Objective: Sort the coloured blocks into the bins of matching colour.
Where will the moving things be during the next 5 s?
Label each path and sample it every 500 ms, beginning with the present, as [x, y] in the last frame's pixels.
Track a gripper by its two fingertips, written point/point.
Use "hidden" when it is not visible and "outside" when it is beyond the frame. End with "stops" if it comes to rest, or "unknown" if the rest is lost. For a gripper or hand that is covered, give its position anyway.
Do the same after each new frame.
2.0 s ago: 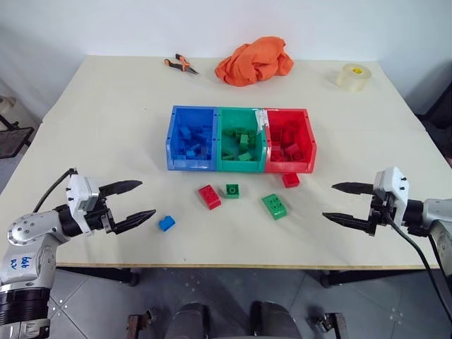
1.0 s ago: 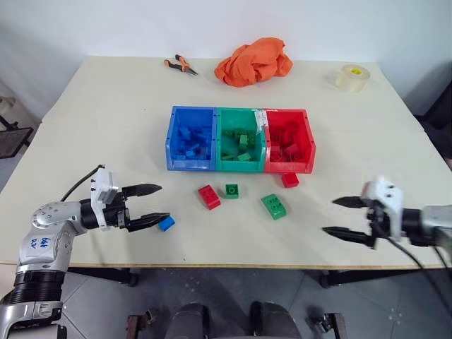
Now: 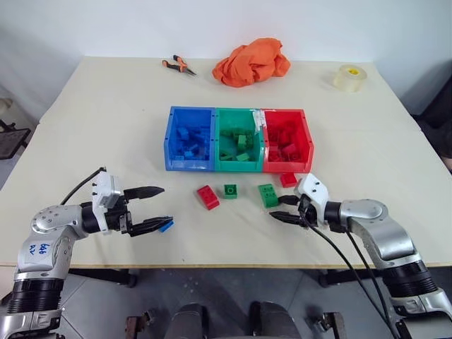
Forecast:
long green block: [268, 196] [266, 196] [259, 196] [242, 139] [232, 142] [233, 146] [233, 146] [230, 145] stops
small red block: [288, 180] [289, 180] [288, 179] [286, 179] [286, 179] [289, 180] [290, 180] [289, 175] [292, 155] [280, 138] [282, 141]
left gripper: [165, 190]/[173, 218] [165, 188]/[174, 216] [165, 189]/[174, 217] [162, 189]/[172, 218] [162, 186]/[173, 214] [167, 183]/[177, 210] [172, 182]/[182, 209] [170, 183]/[180, 210] [171, 185]/[181, 212] [170, 183]/[181, 210] [159, 184]/[172, 210]
right gripper: [277, 199]/[269, 213] [274, 192]/[261, 212] [268, 193]/[258, 206] [254, 138]/[241, 150] [251, 124]/[234, 144] [292, 184]/[280, 209] [298, 185]/[279, 199] [293, 169]/[273, 179] [299, 147]/[279, 158] [299, 130]/[279, 147] [315, 163]/[302, 188]

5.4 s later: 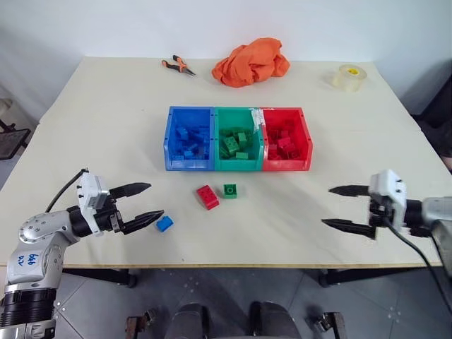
small red block: [285, 143] [283, 143] [282, 143] [280, 142] [280, 142] [280, 142] [284, 143] [289, 144] [292, 144] stops
small green block: [230, 191] [229, 191] [229, 187] [235, 164] [238, 157] [242, 149] [246, 149] [251, 149] [254, 149] stops
long red block: [208, 197] [207, 198] [206, 198] [204, 198] [204, 198] [204, 198] [207, 197] [211, 197] [213, 196] stops
left gripper: [151, 185]/[165, 210] [153, 186]/[167, 214] [154, 190]/[168, 218] [152, 191]/[167, 219] [144, 192]/[160, 218] [136, 192]/[153, 218] [143, 192]/[160, 217] [186, 186]/[202, 209] [210, 184]/[225, 204] [217, 180]/[228, 196] [215, 182]/[230, 202]
right gripper: [328, 190]/[321, 220] [260, 184]/[254, 210] [233, 179]/[227, 198] [240, 163]/[233, 178] [264, 177]/[262, 200] [288, 191]/[290, 221] [301, 187]/[303, 217] [291, 181]/[290, 211] [290, 183]/[286, 213] [292, 179]/[287, 210] [297, 176]/[292, 208]

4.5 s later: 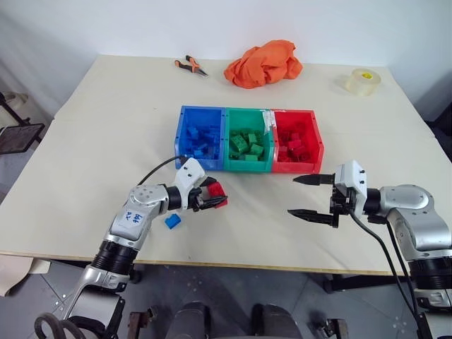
long red block: [218, 195] [216, 195] [214, 195] [212, 194] [215, 188] [256, 172] [268, 149] [232, 201] [221, 215] stops
left gripper: [217, 180]/[228, 196] [215, 182]/[230, 202] [212, 183]/[230, 202] [209, 184]/[228, 199] [214, 177]/[231, 193] [256, 160]/[272, 180] [275, 127]/[293, 151] [279, 108]/[300, 130] [236, 138]/[250, 163] [221, 167]/[229, 196] [216, 191]/[217, 222]
right gripper: [292, 179]/[287, 210] [297, 176]/[292, 208] [299, 174]/[293, 205] [301, 170]/[293, 201] [304, 169]/[295, 199] [316, 168]/[304, 198] [341, 163]/[323, 191] [350, 161]/[328, 188] [340, 155]/[321, 182] [335, 153]/[318, 181] [342, 168]/[327, 197]

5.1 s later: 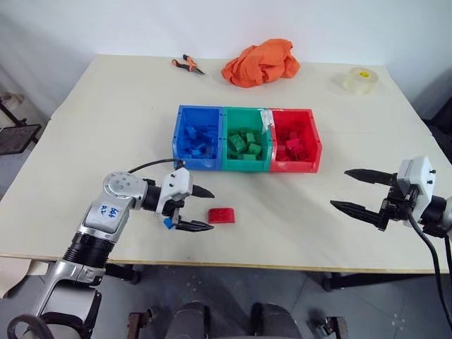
long red block: [221, 215] [222, 215] [223, 216] [240, 198] [280, 151] [300, 140] [299, 145] [297, 151] [295, 152] stops
left gripper: [215, 196]/[214, 227] [226, 199]/[225, 229] [229, 206]/[229, 228] [243, 191]/[246, 206] [279, 147]/[286, 159] [293, 116]/[306, 136] [243, 133]/[256, 157] [193, 150]/[206, 179] [173, 179]/[184, 207] [167, 189]/[180, 215] [161, 200]/[175, 224]
right gripper: [344, 172]/[330, 201] [344, 175]/[329, 204] [350, 175]/[334, 205] [352, 177]/[334, 206] [352, 182]/[332, 209] [350, 182]/[329, 209] [339, 176]/[323, 204] [328, 170]/[316, 199] [323, 170]/[313, 200] [322, 173]/[313, 204] [321, 177]/[314, 208]

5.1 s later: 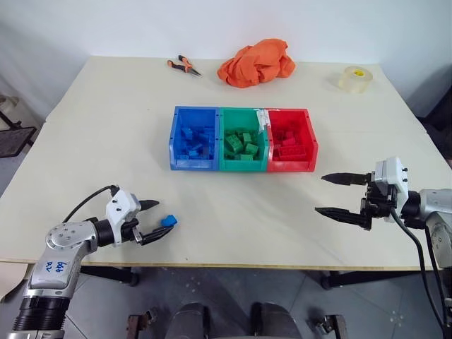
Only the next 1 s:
small blue block: [169, 222] [178, 178] [186, 133]
left gripper: [160, 202]/[174, 226] [172, 165]/[183, 183] [183, 129]/[191, 139]

